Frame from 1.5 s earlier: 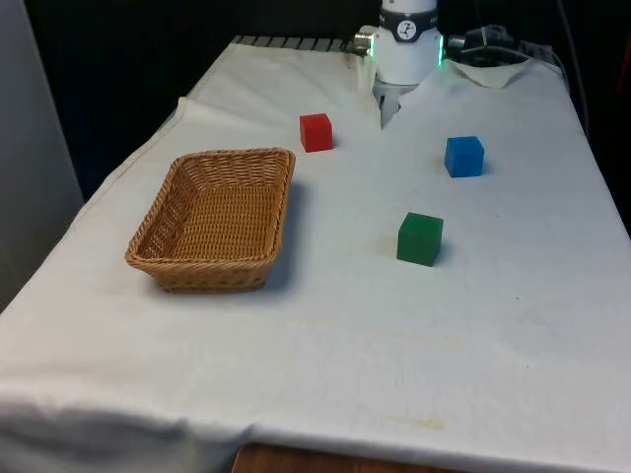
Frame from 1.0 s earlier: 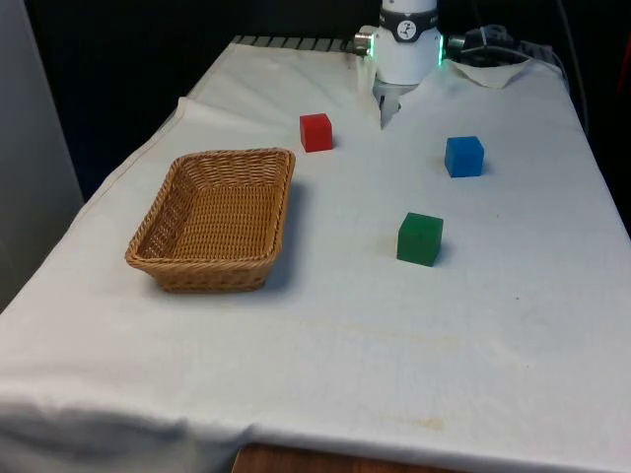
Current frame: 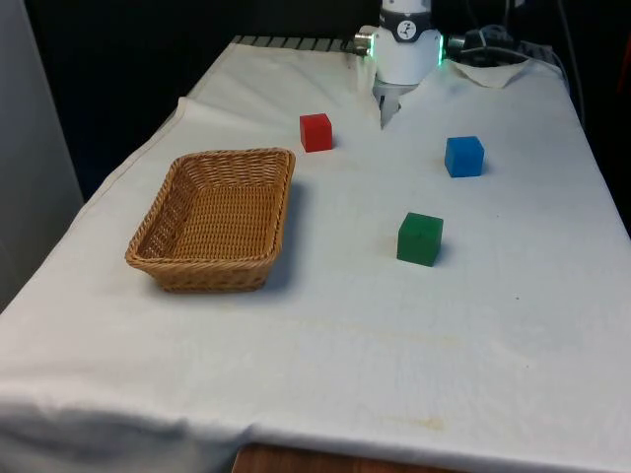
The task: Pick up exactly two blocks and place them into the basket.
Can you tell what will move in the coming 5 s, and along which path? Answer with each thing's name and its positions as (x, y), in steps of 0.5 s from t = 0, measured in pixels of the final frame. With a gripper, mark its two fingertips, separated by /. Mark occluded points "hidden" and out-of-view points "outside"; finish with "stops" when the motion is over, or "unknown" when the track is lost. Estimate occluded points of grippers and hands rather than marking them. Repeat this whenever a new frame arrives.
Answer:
blue block: (464, 157) (464, 157) (464, 157) (464, 157) (464, 157) (464, 157) (464, 157) (465, 157) (465, 158) (476, 135) (479, 120)
black robot gripper: outside outside outside (444, 108)/(507, 106) (442, 123)/(502, 121) (440, 138)/(498, 136) (437, 159)/(493, 158) (442, 161)/(488, 160) (448, 164)/(483, 163) (457, 142)/(495, 141) (459, 128)/(500, 127)

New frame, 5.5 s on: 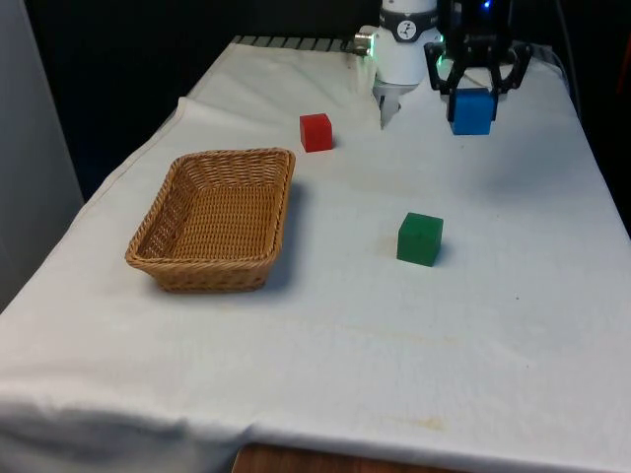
blue block: (471, 111) (438, 123) (405, 134) (371, 144) (330, 148) (290, 152) (256, 163) (233, 193) (220, 226) (213, 239) (211, 239)
black robot gripper: (451, 120)/(492, 119) (417, 130)/(459, 131) (384, 140)/(426, 143) (349, 149)/(391, 154) (309, 153)/(351, 159) (268, 157)/(310, 164) (234, 168)/(277, 175) (211, 196)/(255, 204) (196, 218)/(245, 227) (184, 218)/(247, 228) (184, 189)/(255, 198)

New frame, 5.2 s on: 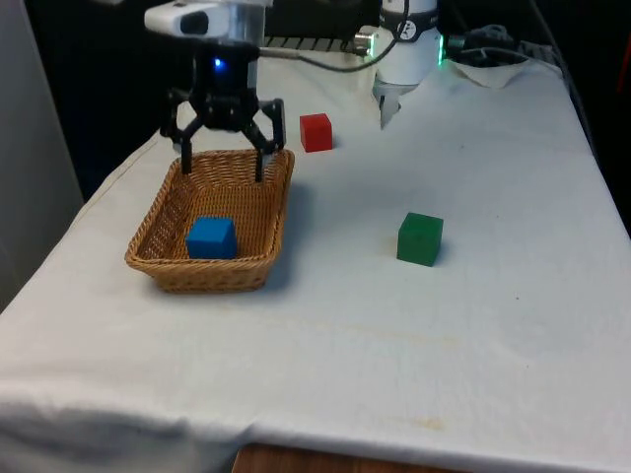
black robot gripper: (186, 172)/(258, 180) (199, 125)/(272, 130) (212, 78)/(286, 79) (246, 56)/(319, 55) (272, 71)/(341, 69) (278, 85)/(343, 83) (282, 96)/(343, 93) (286, 104)/(345, 100) (289, 111)/(343, 107) (294, 117)/(345, 112) (300, 120)/(351, 116)

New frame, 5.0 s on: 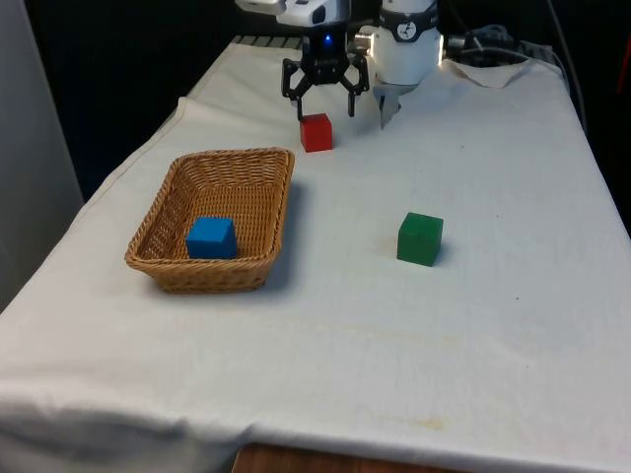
red block: (315, 132) (315, 132) (315, 132) (316, 132) (317, 131) (318, 127) (322, 117) (322, 105) (314, 106) (303, 117) (288, 125)
black robot gripper: (300, 120)/(351, 116) (298, 125)/(349, 123) (295, 128)/(345, 127) (296, 131)/(339, 131) (301, 131)/(334, 131) (301, 127)/(335, 126) (304, 118)/(339, 117) (303, 106)/(340, 104) (294, 107)/(333, 106) (283, 117)/(323, 118) (268, 124)/(308, 126)

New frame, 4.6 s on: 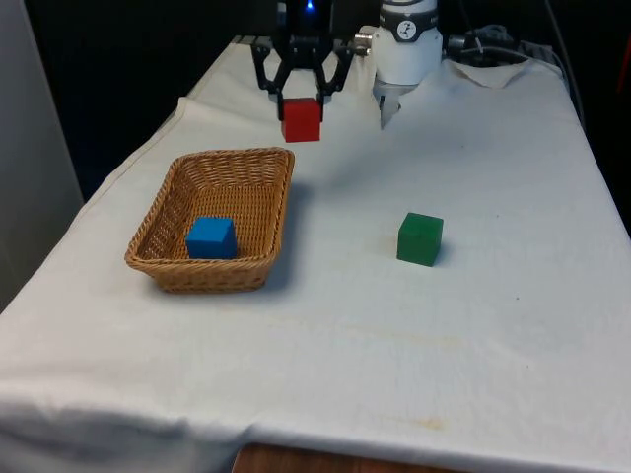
red block: (301, 119) (285, 126) (270, 135) (258, 150) (249, 163) (244, 173) (240, 185) (240, 194) stops
black robot gripper: (281, 119)/(320, 120) (265, 125)/(305, 128) (249, 133)/(290, 137) (238, 148)/(278, 154) (230, 160)/(269, 168) (224, 168)/(264, 177) (216, 169)/(265, 182) (204, 159)/(267, 175) (211, 143)/(279, 158) (235, 133)/(307, 145) (267, 138)/(341, 149)

